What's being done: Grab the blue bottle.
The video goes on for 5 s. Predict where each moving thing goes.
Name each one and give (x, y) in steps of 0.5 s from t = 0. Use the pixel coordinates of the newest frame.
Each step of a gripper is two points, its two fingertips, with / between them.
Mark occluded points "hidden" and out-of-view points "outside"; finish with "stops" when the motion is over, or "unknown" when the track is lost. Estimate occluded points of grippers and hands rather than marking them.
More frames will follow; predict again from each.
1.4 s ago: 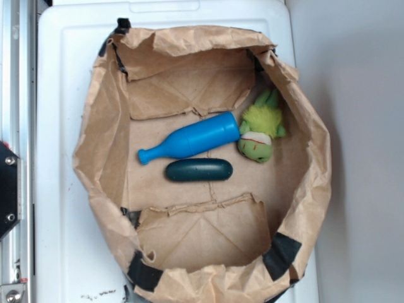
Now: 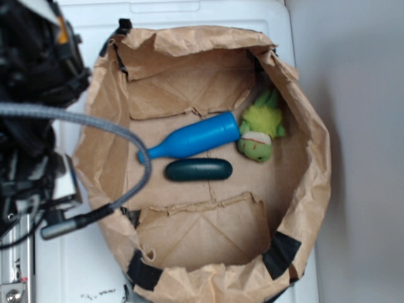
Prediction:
dark green toy cucumber: (199, 170) (199, 170) (199, 170) (199, 170) (199, 170) (199, 170) (199, 170) (199, 170) (199, 170) (197, 171) (189, 175)
black robot gripper: (63, 183)/(63, 95) (61, 183)/(61, 95) (82, 184)/(81, 100) (139, 186)/(135, 111) (194, 180)/(188, 108) (227, 165)/(219, 97) (229, 159)/(216, 96) (230, 160)/(216, 100) (221, 153)/(206, 101) (223, 154)/(205, 109) (218, 161)/(203, 117)

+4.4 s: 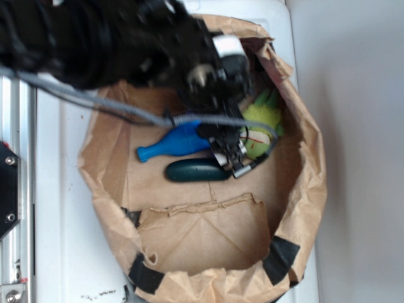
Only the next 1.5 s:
blue plastic bottle: (194, 136) (195, 137) (187, 138) (171, 138)
dark green toy cucumber: (199, 170) (191, 174) (186, 176) hidden
black robot gripper: (223, 153)/(205, 107) (219, 160)/(203, 115) (213, 164)/(201, 120) (206, 163)/(199, 120)

